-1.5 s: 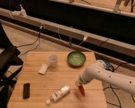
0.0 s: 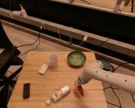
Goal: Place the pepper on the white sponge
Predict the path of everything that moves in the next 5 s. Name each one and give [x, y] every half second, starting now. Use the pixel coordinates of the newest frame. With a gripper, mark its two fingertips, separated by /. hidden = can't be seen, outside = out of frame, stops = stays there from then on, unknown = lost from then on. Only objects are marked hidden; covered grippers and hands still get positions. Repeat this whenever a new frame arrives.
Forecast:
red pepper: [80, 90] [77, 89] [73, 87] [69, 85] [66, 84] [62, 82] [58, 80] [55, 79] [53, 78] [52, 78] [50, 77]
robot's right gripper: [78, 84]/[79, 83] [72, 77]/[72, 77] [59, 71]/[63, 70] [56, 74]/[62, 71] [52, 73]/[57, 70] [52, 74]/[58, 72] [48, 73]/[54, 70] [51, 73]/[57, 71] [47, 74]/[53, 71] [49, 71]/[50, 71] [49, 65]/[50, 65]

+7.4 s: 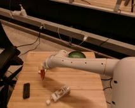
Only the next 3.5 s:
red pepper: [43, 75] [42, 75] [42, 78] [42, 75] [43, 69] [40, 66] [42, 66] [40, 66]
robot's right gripper: [40, 68]/[45, 68] [40, 69]/[45, 68] [39, 73]/[44, 72] [42, 69]/[43, 69] [43, 63]/[44, 63] [40, 60]/[42, 60] [39, 60]/[47, 61] [37, 61]/[44, 61]

